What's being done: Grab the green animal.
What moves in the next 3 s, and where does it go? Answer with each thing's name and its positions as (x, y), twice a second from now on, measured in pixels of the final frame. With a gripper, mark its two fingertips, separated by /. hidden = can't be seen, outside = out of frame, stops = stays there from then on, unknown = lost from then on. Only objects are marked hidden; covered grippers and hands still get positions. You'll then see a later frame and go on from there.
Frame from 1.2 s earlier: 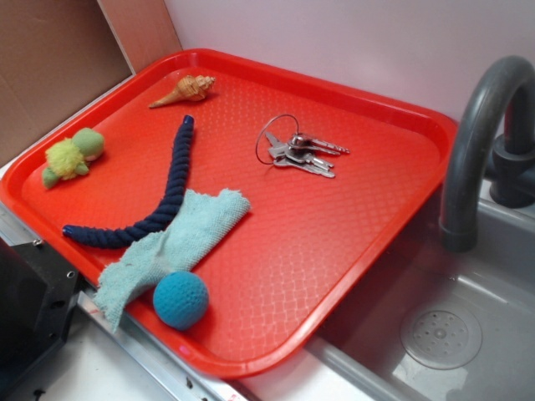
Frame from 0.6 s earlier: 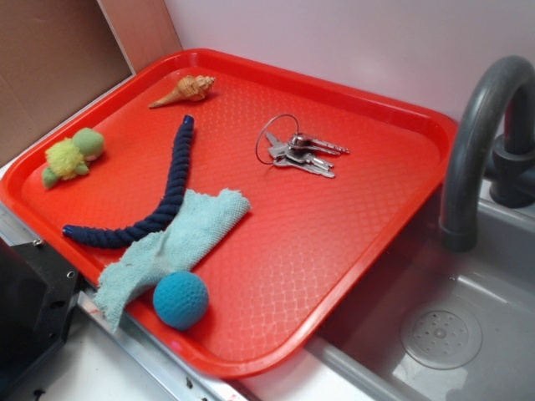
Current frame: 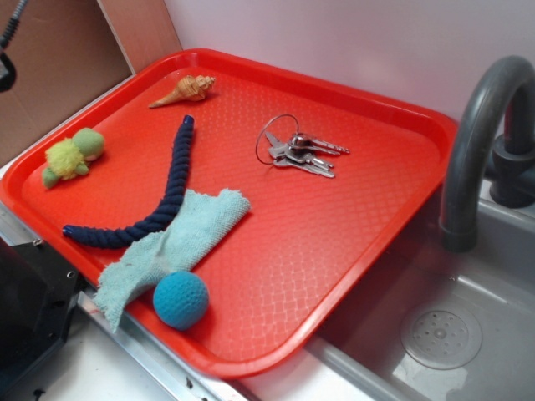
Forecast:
green plush turtle: (73, 156) (73, 156) (73, 156) (74, 156) (82, 149) (94, 127) (89, 103)
robot's right gripper: outside/(8, 79) (16, 109)/(44, 128) (43, 129)/(74, 149) (79, 151)/(106, 173) (90, 146)/(112, 163) (102, 129)/(122, 142) (91, 77)/(113, 85)

